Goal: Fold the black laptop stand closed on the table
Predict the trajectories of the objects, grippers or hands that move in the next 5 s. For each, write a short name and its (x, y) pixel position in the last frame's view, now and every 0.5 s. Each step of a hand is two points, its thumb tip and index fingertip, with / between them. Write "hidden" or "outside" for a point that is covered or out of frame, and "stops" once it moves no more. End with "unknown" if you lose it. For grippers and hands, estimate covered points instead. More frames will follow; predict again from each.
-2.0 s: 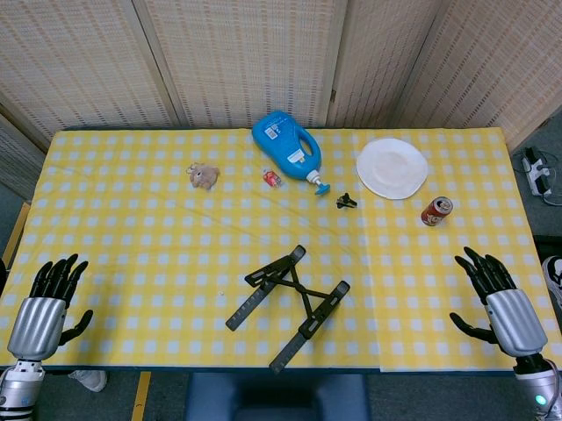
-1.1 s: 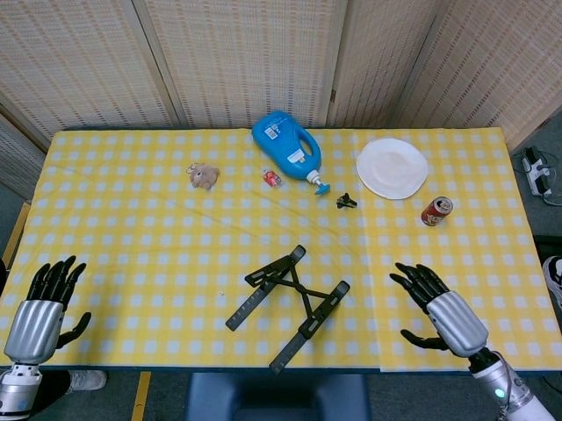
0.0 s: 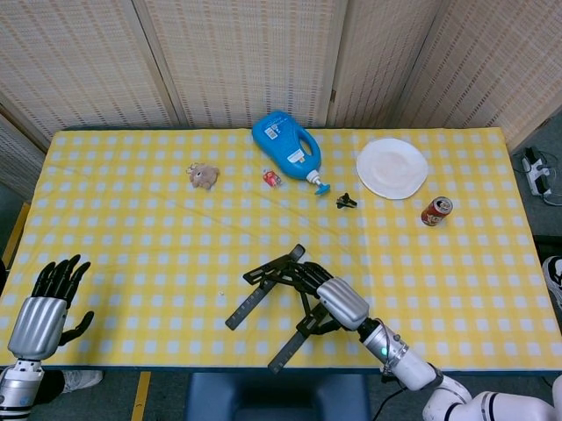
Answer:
black laptop stand: (290, 303) (290, 294) (299, 281) (307, 278) (310, 277) (310, 277) (310, 277) (311, 276) (314, 274) (317, 273) (319, 273)
right robot hand: (312, 332)/(283, 275) (324, 298)/(310, 237) (346, 270)/(339, 211) (353, 258)/(344, 199) (356, 258)/(350, 202) (354, 264)/(353, 217) (351, 264)/(350, 231) (350, 263)/(348, 241) (352, 258)/(353, 244) (354, 254)/(362, 246) (360, 254)/(364, 241)

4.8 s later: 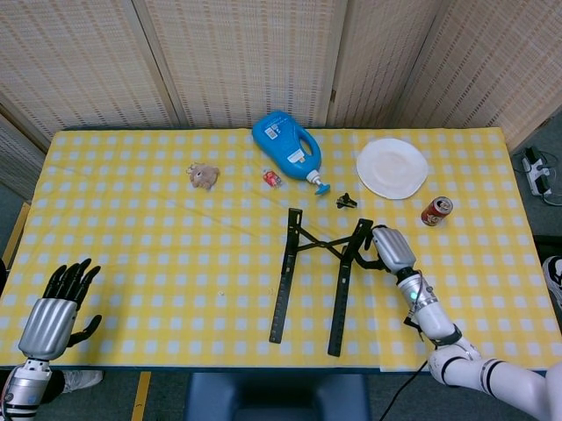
left robot hand: (100, 316)/(99, 267) (101, 316)/(101, 267) (101, 316)/(101, 267) (100, 316)/(100, 267) (100, 316)/(100, 267) (97, 316)/(95, 267) (91, 318)/(88, 268) (88, 318)/(85, 268) (85, 318)/(83, 268) (92, 317)/(89, 267) (96, 317)/(94, 267)
right robot hand: (355, 253)/(365, 247) (366, 255)/(362, 233) (382, 255)/(379, 231) (408, 253)/(407, 228) (371, 281)/(355, 245) (318, 299)/(293, 259) (270, 291)/(248, 257) (272, 272)/(256, 239) (270, 282)/(249, 249) (325, 261)/(308, 220) (363, 245)/(350, 200)

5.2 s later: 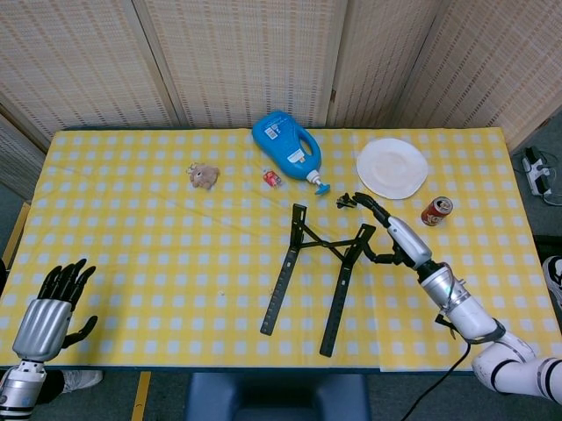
black laptop stand: (317, 272) (310, 288) (310, 292) (310, 292) (310, 292) (310, 292) (305, 292) (295, 292) (284, 291) (281, 292) (280, 296)
left robot hand: (96, 317)/(95, 267) (95, 313)/(93, 263) (117, 297)/(123, 246) (174, 279)/(193, 229) (213, 288)/(239, 239) (235, 298)/(264, 253) (241, 302)/(269, 256) (241, 303)/(267, 256) (241, 300)/(265, 254) (242, 302)/(267, 256) (247, 307)/(271, 260)
right robot hand: (364, 244)/(352, 198) (359, 302)/(334, 257) (363, 306)/(337, 265) (362, 297)/(333, 261) (353, 292)/(329, 264) (348, 288)/(335, 268) (339, 289)/(326, 269) (324, 292)/(310, 272) (312, 290)/(297, 272) (309, 290)/(293, 273) (302, 294)/(287, 275)

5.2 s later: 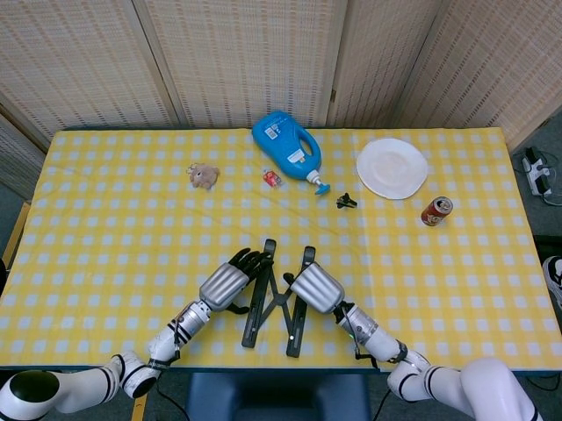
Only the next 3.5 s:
left robot hand: (249, 310)/(273, 261) (255, 316)/(280, 268) (246, 312)/(270, 263) (223, 296)/(242, 244) (213, 292)/(229, 239) (210, 292)/(223, 238) (208, 292)/(221, 238) (202, 287)/(213, 233)
right robot hand: (299, 296)/(284, 276) (292, 298)/(277, 280) (288, 305)/(266, 284) (285, 319)/(256, 300) (283, 324)/(255, 313) (280, 325)/(249, 314) (282, 322)/(254, 310) (286, 305)/(258, 284)

